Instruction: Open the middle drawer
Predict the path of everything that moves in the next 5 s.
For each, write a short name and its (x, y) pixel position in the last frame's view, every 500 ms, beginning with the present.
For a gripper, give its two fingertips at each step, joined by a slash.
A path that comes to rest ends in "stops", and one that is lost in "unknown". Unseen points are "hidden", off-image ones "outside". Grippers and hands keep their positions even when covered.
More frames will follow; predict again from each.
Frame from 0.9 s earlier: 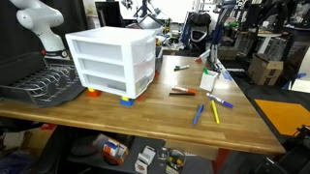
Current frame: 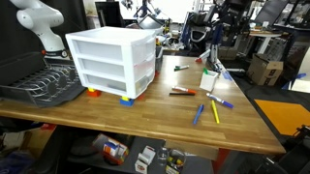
gripper: (227, 44)/(208, 39) (225, 44)/(206, 38) (202, 55)/(184, 44) (177, 53)/(165, 37) (176, 53)/(164, 36) (172, 71)/(163, 55) (167, 72)/(159, 56) (166, 70)/(157, 54) (163, 69)/(155, 54) (157, 67)/(151, 51) (152, 67)/(149, 57)

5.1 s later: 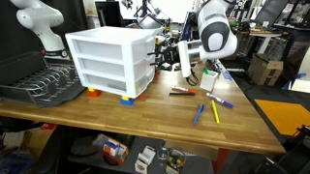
translucent white plastic drawer: (118, 63) (117, 63) (119, 63) (123, 64) (130, 65) (141, 67) (151, 69) (155, 69) stops
gripper: (152, 66)/(149, 57) (149, 61)/(148, 57) (151, 61)/(150, 57) (157, 61)/(156, 58) (163, 63)/(162, 59) (178, 66)/(178, 63) (191, 69)/(190, 65) (200, 76)/(197, 65) (212, 80)/(204, 62) (220, 91)/(207, 73) (220, 91)/(208, 73)

